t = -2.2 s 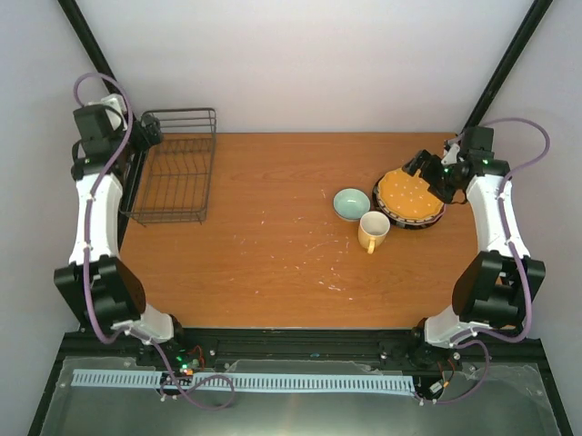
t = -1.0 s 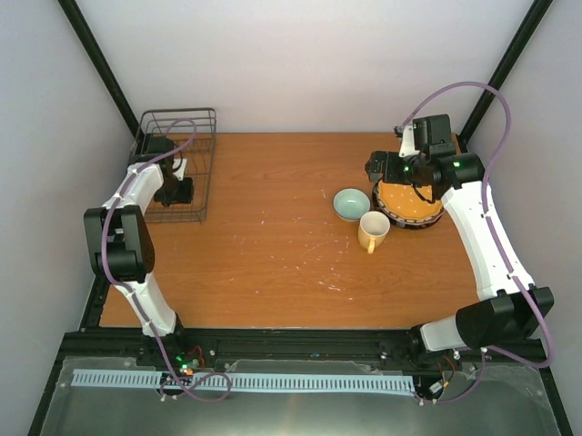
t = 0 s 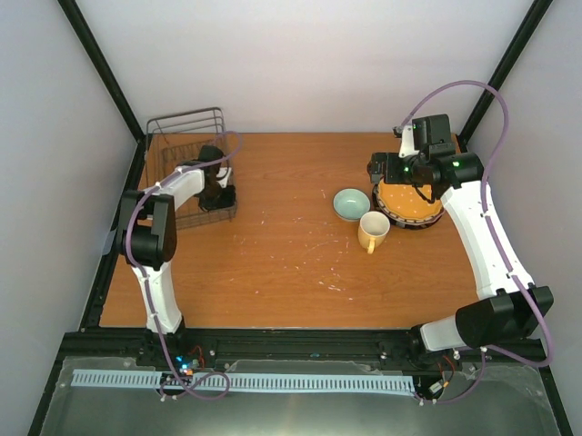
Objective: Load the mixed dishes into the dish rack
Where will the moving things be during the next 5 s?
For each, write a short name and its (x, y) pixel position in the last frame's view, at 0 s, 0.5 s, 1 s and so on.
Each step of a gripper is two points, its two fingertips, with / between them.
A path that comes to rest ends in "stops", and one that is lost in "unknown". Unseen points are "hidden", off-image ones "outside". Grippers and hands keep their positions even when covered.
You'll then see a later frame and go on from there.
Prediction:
dark wire dish rack: (190, 170) (218, 185) (249, 207) (268, 228) (268, 228) (264, 230) (268, 229) (275, 227) (273, 222) (269, 216) (265, 215)
robot's left gripper: (227, 208)/(231, 208) (259, 223)/(263, 224) (294, 248)/(296, 248) (278, 278)/(292, 281) (239, 190)/(277, 184) (174, 264)/(205, 251) (176, 272)/(204, 260) (188, 237)/(217, 230) (186, 220)/(214, 216) (197, 194)/(225, 192) (179, 191)/(212, 187)
robot's right gripper: (369, 168)/(405, 169) (368, 168)/(404, 169) (369, 175)/(405, 176) (378, 189)/(415, 190) (344, 210)/(371, 207) (323, 218)/(339, 214) (327, 229)/(335, 227) (323, 227)/(329, 225) (320, 231)/(326, 229) (322, 232)/(330, 229) (317, 219)/(340, 212)

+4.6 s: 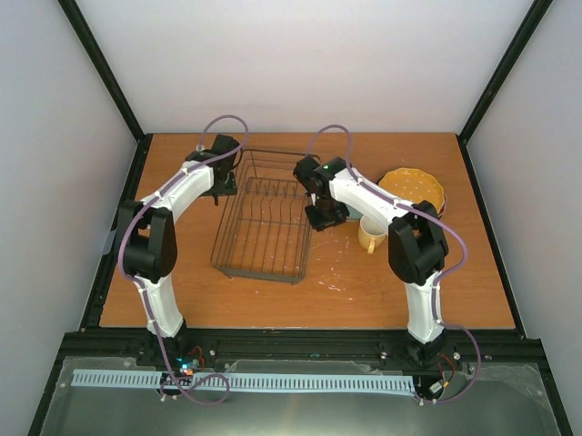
yellow mug: (373, 231) (373, 231) (373, 231) (373, 231) (373, 231) (372, 229) (361, 183) (318, 158) (298, 152) (286, 154) (267, 159)
robot's left gripper: (194, 192)/(225, 189) (173, 186)/(207, 180) (164, 179)/(201, 171) (162, 189)/(199, 181) (156, 190)/(193, 182) (156, 195)/(193, 188) (210, 180)/(236, 170) (254, 194)/(261, 182) (273, 193)/(277, 183) (268, 188)/(271, 178) (274, 182)/(275, 179)
robot's right gripper: (320, 230)/(332, 225) (320, 209)/(345, 202) (384, 227)/(398, 229) (379, 230)/(393, 234) (384, 230)/(396, 234) (384, 233)/(386, 234) (370, 179)/(372, 180) (312, 164)/(312, 165) (297, 149)/(296, 150) (284, 155)/(283, 155) (267, 160)/(267, 161)

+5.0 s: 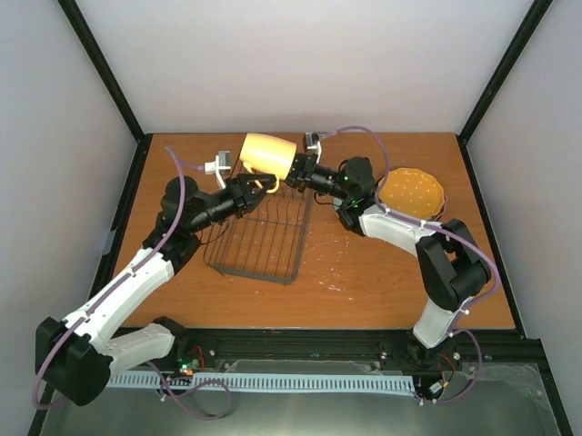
yellow mug: (267, 159) (261, 162) (248, 174) (245, 204) (253, 222) (260, 226) stops
robot's left gripper: (273, 183)/(275, 178) (269, 182)/(270, 181) (246, 194)/(249, 193) (240, 230)/(243, 230) (249, 238)/(252, 239) (253, 244)/(256, 245) (251, 239)/(257, 241) (234, 233)/(262, 240) (205, 187)/(242, 187) (188, 202)/(226, 200) (183, 203)/(222, 200)
robot's right gripper: (267, 160)/(267, 161) (263, 164)/(262, 165) (292, 163)/(295, 171) (314, 172)/(323, 176) (315, 175)/(324, 179) (323, 173)/(332, 178) (327, 173)/(337, 178) (330, 177)/(343, 183) (359, 204)/(371, 211) (360, 212)/(372, 218) (358, 215)/(369, 221)

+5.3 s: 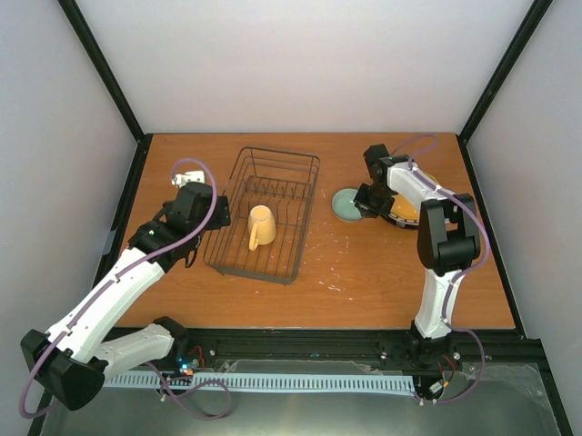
pale green bowl: (349, 204) (343, 198) (333, 169) (326, 156) (323, 156) (318, 157) (317, 155) (318, 155) (318, 156) (314, 162) (303, 182)
robot's left gripper: (184, 204)/(222, 201) (193, 202)/(230, 198) (229, 198)/(258, 191) (279, 186)/(285, 179) (292, 177)/(284, 170) (305, 164)/(295, 159) (309, 165)/(300, 159) (309, 162)/(303, 158) (308, 162)/(302, 157) (303, 167)/(298, 163) (293, 168)/(290, 165)
robot's right gripper: (363, 215)/(365, 216) (360, 209)/(360, 209) (347, 178)/(347, 179) (338, 169)/(339, 170) (339, 168)/(339, 168) (331, 173)/(331, 173) (329, 170)/(329, 171) (329, 172)/(329, 172) (329, 172)/(329, 172) (324, 176)/(324, 180) (323, 179)/(324, 187)

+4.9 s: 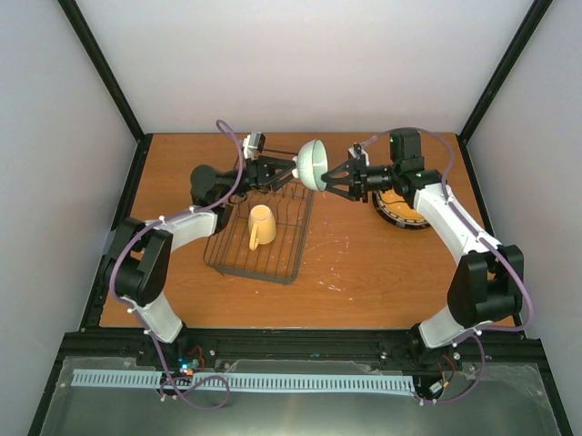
yellow mug: (262, 226) (246, 224) (249, 221) stops
pale green bowl: (311, 165) (283, 226) (267, 247) (271, 244) (272, 244) (272, 244) (272, 251) (262, 215) (270, 175) (265, 167) (256, 163)
robot's left gripper: (298, 168)/(294, 164) (287, 151)/(287, 151) (266, 176)/(266, 176) (252, 179)/(253, 179) (210, 183)/(230, 181) (199, 191)/(220, 189) (194, 191)/(215, 189) (207, 203)/(231, 200) (243, 198)/(247, 191) (249, 183)/(243, 180) (251, 174)/(243, 173)
robot's right gripper: (323, 178)/(324, 186) (327, 185)/(330, 192) (303, 193)/(309, 196) (314, 254)/(325, 253) (287, 236)/(298, 235) (285, 240)/(297, 238) (289, 248)/(290, 247) (277, 221)/(278, 221) (280, 185)/(280, 186) (274, 178)/(274, 179) (262, 178)/(262, 179)

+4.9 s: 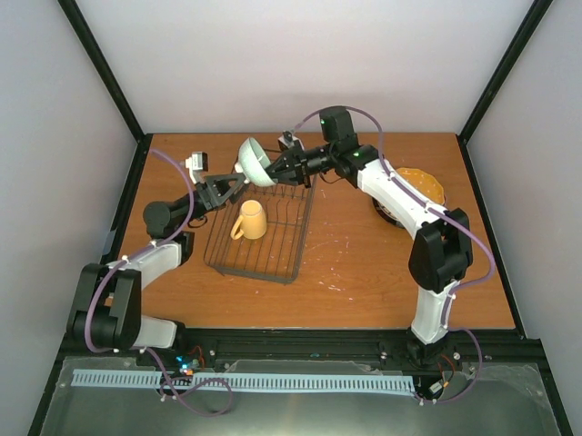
pale green bowl: (256, 163) (257, 165) (260, 172) (263, 178) (262, 187) (257, 208) (268, 225) (276, 248) (280, 259) (278, 255) (277, 254)
robot's left gripper: (251, 177)/(243, 175) (250, 174)/(245, 174) (250, 176)/(246, 175) (252, 182)/(252, 180) (248, 190)/(253, 188) (238, 208)/(249, 206) (253, 219)/(267, 221) (265, 239)/(279, 245) (273, 248)/(287, 255) (267, 227)/(297, 241) (226, 162)/(262, 162)
robot's right gripper: (262, 177)/(262, 178) (263, 182)/(264, 183) (263, 185)/(263, 187) (265, 195)/(268, 202) (273, 200)/(277, 208) (301, 200)/(309, 203) (322, 197)/(330, 199) (343, 194)/(351, 196) (349, 194)/(357, 196) (356, 188)/(368, 192) (412, 178)/(420, 186)

